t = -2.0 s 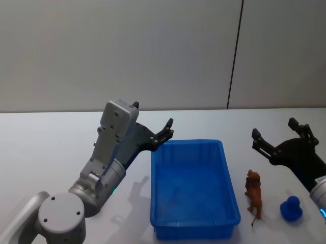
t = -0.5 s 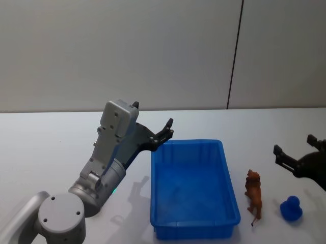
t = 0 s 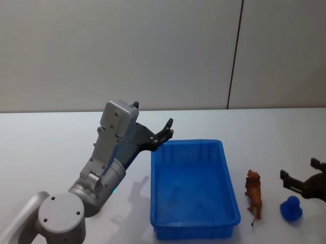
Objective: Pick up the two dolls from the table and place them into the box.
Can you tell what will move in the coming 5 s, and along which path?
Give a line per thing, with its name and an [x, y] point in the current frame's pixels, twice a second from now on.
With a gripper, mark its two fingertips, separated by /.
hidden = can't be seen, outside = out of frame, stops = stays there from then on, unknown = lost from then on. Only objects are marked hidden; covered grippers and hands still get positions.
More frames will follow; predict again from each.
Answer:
blue rubber duck: [291, 209] [291, 209] [291, 209] [291, 209] [290, 197] [286, 180] [269, 143] [229, 133] [204, 151] [188, 195] [195, 212]
robot's right gripper: [282, 175]/[311, 163] [282, 196]/[309, 184] [278, 209]/[304, 197] [278, 209]/[296, 201] [280, 205]/[292, 200] [279, 180]/[288, 176] [261, 141]/[269, 137] [224, 132]/[229, 128] [198, 146]/[207, 138] [189, 152]/[209, 134] [198, 150]/[221, 131]

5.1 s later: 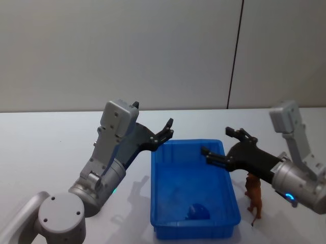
blue rubber duck: [198, 213] [194, 211] [196, 211] [196, 211] [197, 211] [197, 211] [197, 211] [193, 212] [184, 212] [174, 213] [173, 208]
brown toy lion: [254, 194] [254, 194] [254, 194] [254, 194] [254, 194] [254, 189] [248, 166] [235, 149] [220, 156] [205, 163] [200, 170]
robot's right gripper: [203, 151]/[227, 132] [230, 159]/[255, 144] [243, 172]/[268, 159] [244, 183]/[268, 170] [243, 184]/[260, 175] [247, 181]/[256, 176] [245, 158]/[255, 153] [223, 124]/[233, 119] [200, 127]/[210, 121] [190, 143]/[205, 135] [189, 145]/[212, 130]

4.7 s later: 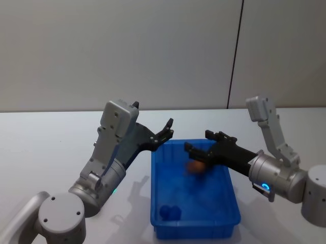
blue rubber duck: [171, 213] [175, 204] [179, 197] stops
brown toy lion: [199, 166] [201, 173] [202, 179] stops
pink toy pig: hidden hidden hidden hidden [97, 191] [97, 191] [97, 191] [97, 191] [97, 191] [97, 191] [102, 183]
robot's left gripper: [137, 103]/[169, 119] [137, 103]/[169, 119] [137, 103]/[169, 119] [136, 103]/[169, 120] [120, 119]/[153, 134] [98, 146]/[132, 158] [89, 165]/[122, 175] [84, 175]/[116, 184] [83, 183]/[113, 191] [85, 187]/[108, 194] [90, 189]/[101, 192]
robot's right gripper: [187, 147]/[206, 135] [199, 140]/[223, 126] [232, 139]/[257, 125] [247, 140]/[272, 125] [251, 140]/[276, 126] stops

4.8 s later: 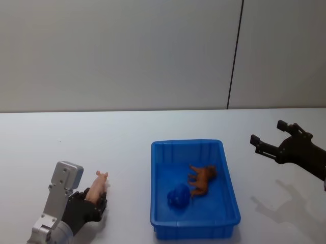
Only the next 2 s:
pink toy pig: [96, 191] [111, 172] [125, 152] [140, 133] [168, 140]
robot's left gripper: [88, 189]/[103, 194] [89, 179]/[101, 183] [99, 145]/[111, 150] [133, 130]/[145, 137] [163, 136]/[174, 142]

